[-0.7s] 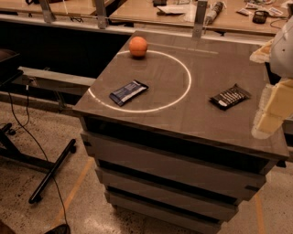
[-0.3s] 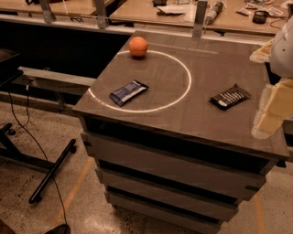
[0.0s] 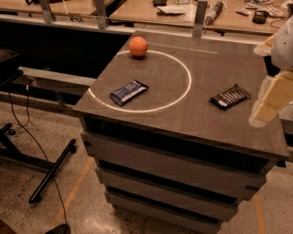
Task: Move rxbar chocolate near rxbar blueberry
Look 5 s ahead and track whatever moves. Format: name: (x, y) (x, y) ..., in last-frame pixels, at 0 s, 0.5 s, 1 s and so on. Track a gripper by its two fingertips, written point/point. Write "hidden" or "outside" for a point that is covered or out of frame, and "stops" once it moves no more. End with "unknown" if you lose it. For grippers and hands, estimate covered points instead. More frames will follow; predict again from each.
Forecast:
black chocolate rxbar: (230, 97) (230, 97) (230, 97) (230, 97) (230, 97) (228, 97) (223, 98) (220, 90) (216, 81) (207, 76) (188, 77)
robot gripper: (255, 123)/(256, 51) (256, 104)/(269, 42) (250, 98)/(273, 49) (238, 102)/(268, 66) (225, 108)/(251, 79) (218, 110)/(238, 87) (216, 109)/(228, 93) (215, 95)/(222, 84) (214, 81)/(216, 74) (206, 73)/(205, 69) (187, 74)/(186, 70)

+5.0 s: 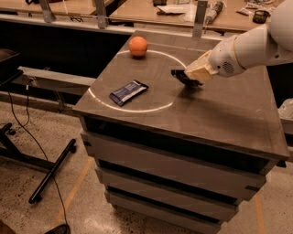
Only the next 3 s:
black chocolate rxbar: (188, 77) (168, 81) (156, 85) (147, 88) (139, 90) (141, 100) (141, 100)
robot gripper: (187, 74)/(186, 70) (168, 78)/(167, 74) (156, 82)/(155, 78) (147, 86)/(146, 81) (138, 90)/(138, 85) (142, 106)/(146, 65) (158, 108)/(164, 51)

